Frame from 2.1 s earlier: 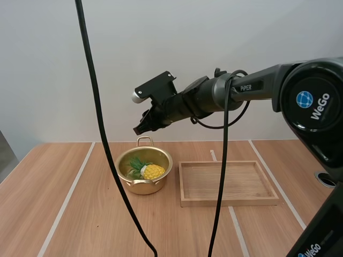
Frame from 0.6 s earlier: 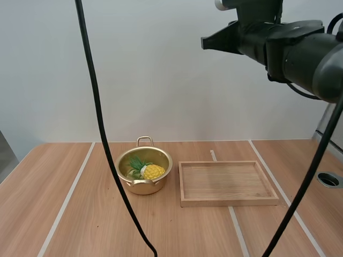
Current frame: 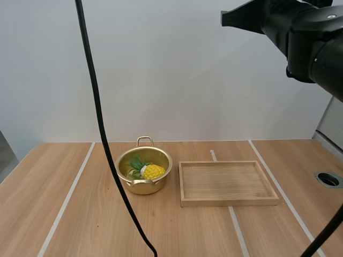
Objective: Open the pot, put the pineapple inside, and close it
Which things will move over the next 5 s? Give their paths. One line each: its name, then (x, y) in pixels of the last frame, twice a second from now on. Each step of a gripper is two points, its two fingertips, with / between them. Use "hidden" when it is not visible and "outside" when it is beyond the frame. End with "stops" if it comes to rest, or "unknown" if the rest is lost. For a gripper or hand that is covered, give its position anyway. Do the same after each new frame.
gold pot lid with black knob: hidden hidden hidden (125, 44) (128, 69) (132, 111) (136, 137) (139, 147) (141, 158) (142, 161) (143, 162)
robot's left gripper: outside outside outside (112, 13)/(124, 16) (122, 66)/(133, 69) (127, 107)/(137, 109) (132, 132)/(141, 134) (135, 142)/(143, 144) (137, 153)/(145, 155) (138, 157)/(146, 159) (138, 158)/(146, 161)
robot's right gripper: (259, 1)/(259, 1) (273, 14)/(273, 14) (273, 15)/(273, 15) (273, 15)/(273, 15) (273, 15)/(273, 15) (273, 15)/(273, 15) (273, 16)/(273, 16) stops

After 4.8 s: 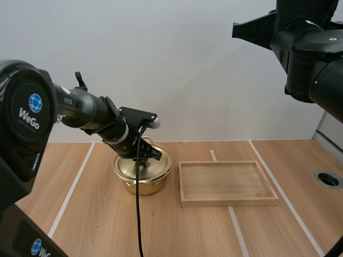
robot's left gripper: (138, 157)/(146, 160) (139, 158)/(147, 161) (132, 155)/(151, 160) (132, 138)/(153, 143) (127, 85)/(150, 92) (124, 38)/(129, 40) outside (85, 5)/(85, 5) (91, 78)/(91, 78) (99, 118)/(99, 118) (102, 128)/(102, 128)
robot's right gripper: (273, 18)/(273, 18) (273, 19)/(273, 19) (273, 19)/(273, 19) (273, 19)/(273, 19) (273, 19)/(273, 19) (268, 19)/(268, 19) (248, 16)/(248, 16) (255, 27)/(255, 27) (257, 85)/(257, 85) (250, 120)/(250, 120) (263, 127)/(263, 127)

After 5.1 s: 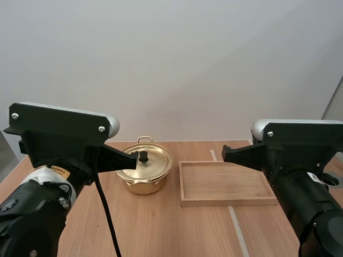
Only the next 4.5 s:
robot's left gripper: (102, 128)/(102, 128) (102, 131)/(102, 131) (104, 167)/(104, 167) (108, 181)/(108, 181) stops
robot's right gripper: (255, 128)/(255, 128) (248, 129)/(248, 129) (245, 153)/(245, 153) (249, 161)/(249, 161) (266, 158)/(266, 158) (246, 158)/(246, 158) (240, 166)/(240, 166) (240, 190)/(240, 190) (243, 190)/(243, 190) (243, 190)/(243, 190)

